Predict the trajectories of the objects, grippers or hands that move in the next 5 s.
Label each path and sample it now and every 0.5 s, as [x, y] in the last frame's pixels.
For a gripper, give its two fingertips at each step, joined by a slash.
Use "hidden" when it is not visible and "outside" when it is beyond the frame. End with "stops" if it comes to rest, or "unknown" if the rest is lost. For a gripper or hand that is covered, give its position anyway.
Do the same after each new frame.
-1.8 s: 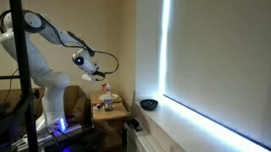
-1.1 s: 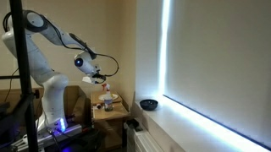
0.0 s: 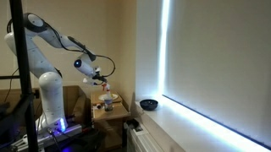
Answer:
gripper: [106, 82]/[100, 80] [104, 84]/[99, 81] [104, 85]/[98, 83] [104, 85]/[99, 83] [103, 85]/[101, 84] [103, 84]/[103, 84] [106, 82]/[106, 82] [104, 81]/[100, 79] [103, 83]/[97, 80] stops

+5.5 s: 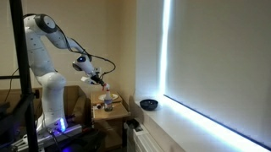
gripper: [103, 86]/[98, 83] [104, 85]/[99, 83] [104, 84]/[101, 82] [103, 84]/[102, 84] [103, 83]/[103, 83] [106, 85]/[103, 83] [106, 83]/[100, 80] [105, 83]/[99, 80] [107, 86]/[102, 84] [108, 86]/[103, 84] [107, 86]/[105, 86]

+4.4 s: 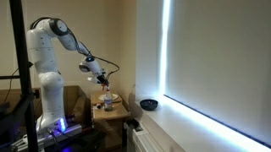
spray bottle with red trigger: [108, 100] [108, 100] [108, 98] [103, 92] [88, 82] [78, 76] [77, 77] [76, 78] [76, 80] [79, 84] [79, 87]
gripper: [108, 86]/[103, 84] [107, 86]/[104, 85] [107, 86]/[105, 86] [106, 79]/[104, 78] [90, 67]/[88, 66] [82, 62]/[80, 61] [77, 68]/[75, 67] [75, 67]/[73, 68] [75, 66]/[73, 66] [79, 72]/[77, 72] [79, 75]/[77, 75]

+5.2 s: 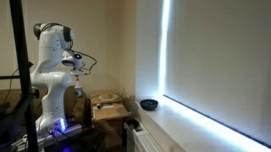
gripper: [79, 76]/[77, 76] [79, 78]/[77, 78] [80, 77]/[77, 77] [77, 82]/[75, 82] [78, 82]/[76, 82] [78, 82]/[76, 82] [78, 82]/[76, 82] [78, 82]/[76, 82] [79, 84]/[75, 84] [79, 88]/[71, 88] [82, 99]/[73, 100]

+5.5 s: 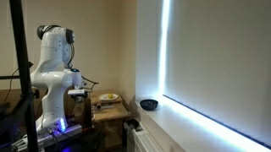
gripper: [85, 100]/[76, 101] [96, 97]/[88, 98] [97, 97]/[89, 97] [102, 90]/[95, 90] [102, 92]/[95, 92] [102, 102]/[95, 102] [103, 103]/[96, 103] [103, 103]/[96, 103] [103, 106]/[96, 106] [102, 108]/[96, 108] [101, 108]/[98, 108]

